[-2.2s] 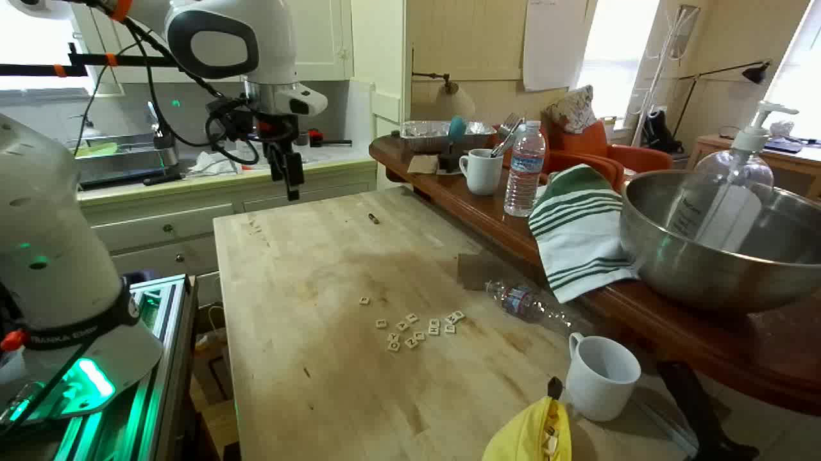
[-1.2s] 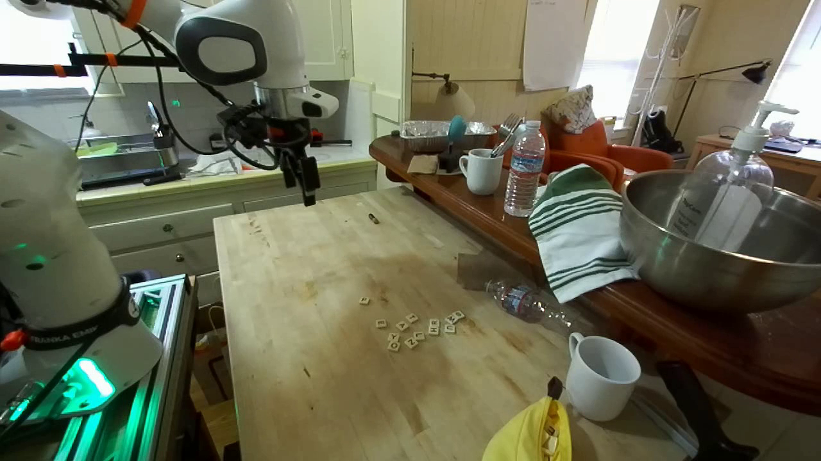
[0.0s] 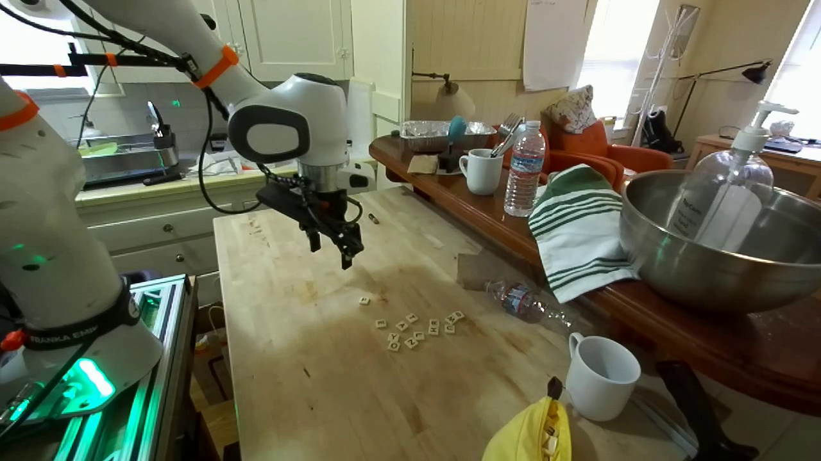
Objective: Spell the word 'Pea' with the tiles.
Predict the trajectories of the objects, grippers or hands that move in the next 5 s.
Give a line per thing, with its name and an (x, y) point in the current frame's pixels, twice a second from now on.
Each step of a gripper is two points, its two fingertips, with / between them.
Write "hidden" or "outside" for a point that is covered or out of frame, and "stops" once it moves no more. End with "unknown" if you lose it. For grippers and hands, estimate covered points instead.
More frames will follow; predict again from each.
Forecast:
gripper: (347, 266)/(317, 251) (351, 269)/(320, 256) (354, 282)/(332, 273) (356, 290)/(352, 288) (364, 296)/(363, 296) (367, 297)/(367, 297) (371, 292)/(371, 292) (373, 291)/(373, 291) (374, 288)/(374, 288) (379, 285)/(379, 285) (375, 306)/(375, 306)

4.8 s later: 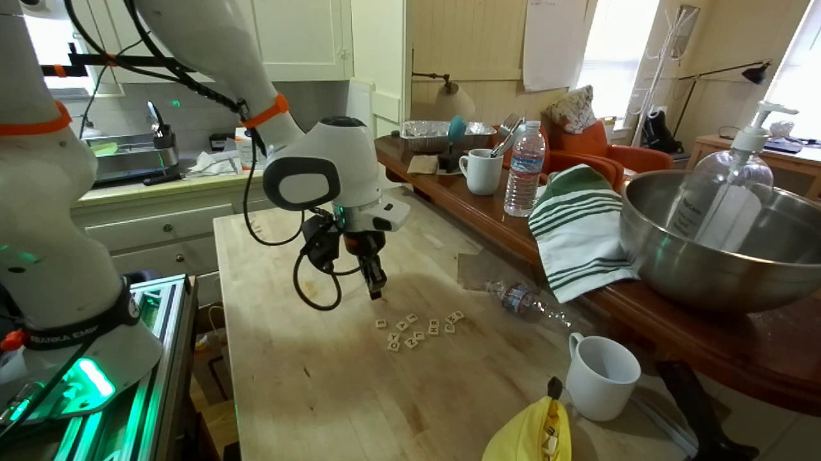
cream letter tile: (381, 324) (381, 324) (381, 324) (381, 324) (383, 324) (384, 317) (384, 309) (382, 305) stops
gripper: (376, 297)/(376, 296) (375, 314)/(375, 314) (376, 320)/(376, 320) (381, 318)/(381, 318) (383, 322)/(383, 322) (385, 317)/(385, 317) (384, 306)/(384, 306) (383, 301)/(383, 301) stops

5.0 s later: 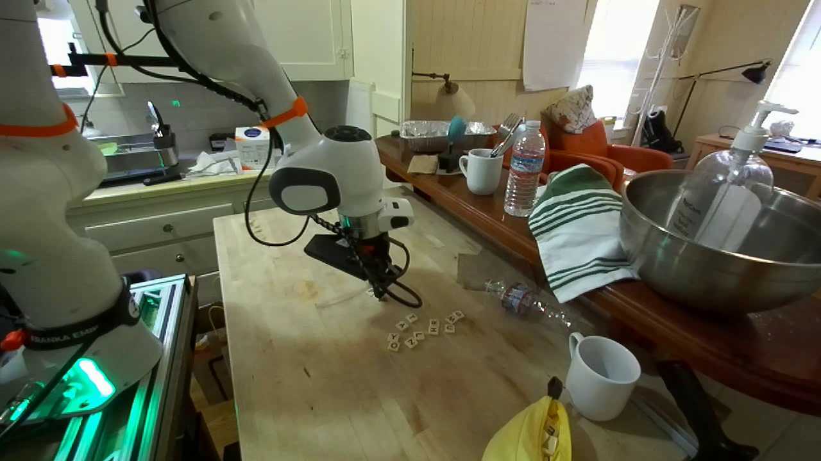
gripper: (381, 295)/(380, 295) (381, 295)/(380, 295) (380, 295)/(380, 294) (380, 295)/(380, 294) (382, 292)/(381, 292) (386, 291)/(386, 291) (393, 308)/(393, 307) (398, 314)/(398, 314) (403, 319)/(403, 318) (405, 324)/(405, 324) (405, 326)/(405, 326)

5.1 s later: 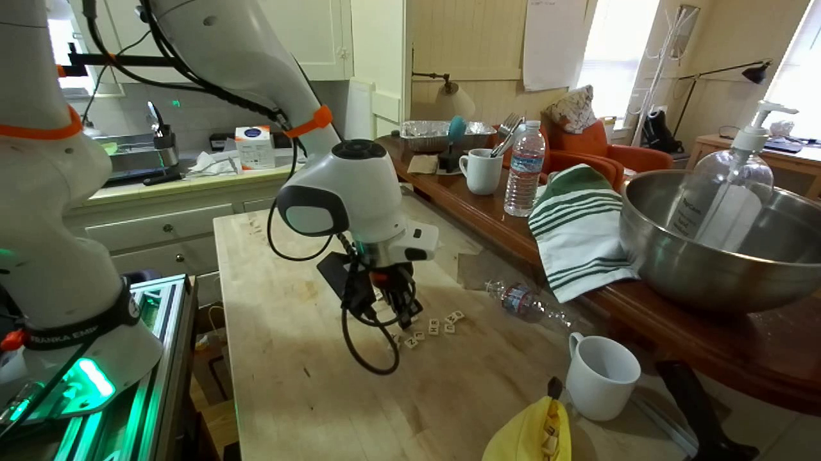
cream letter tile: (403, 325) (403, 322) (400, 317) (397, 312) (393, 307) (388, 303) (385, 300) (383, 298) (381, 296) (379, 294) (375, 292)
gripper: (405, 326)/(405, 325) (405, 322)/(404, 322) (403, 316)/(403, 315) (400, 311)/(399, 311) (395, 305)/(395, 305) (390, 302)/(390, 301) (388, 300)/(388, 300) stops

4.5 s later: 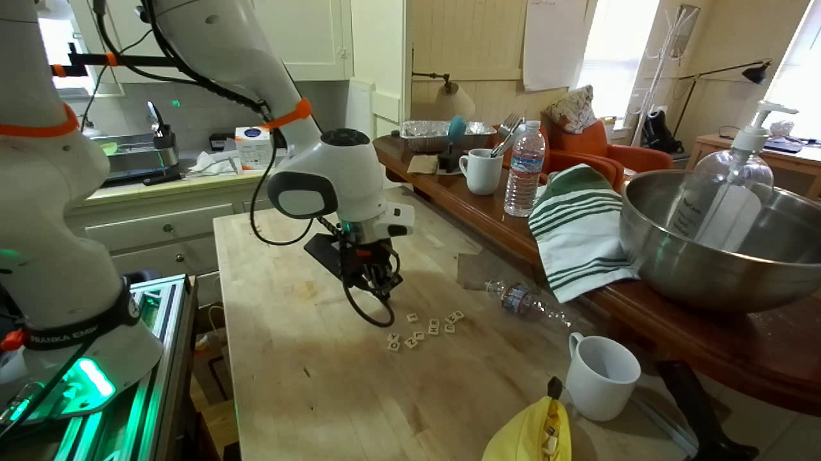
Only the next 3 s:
gripper: (385, 299)/(385, 298) (383, 298)/(383, 298) (381, 297)/(381, 296) (379, 292)/(378, 292) (379, 286)/(376, 284) (385, 284)/(366, 273) (385, 280)/(357, 265)

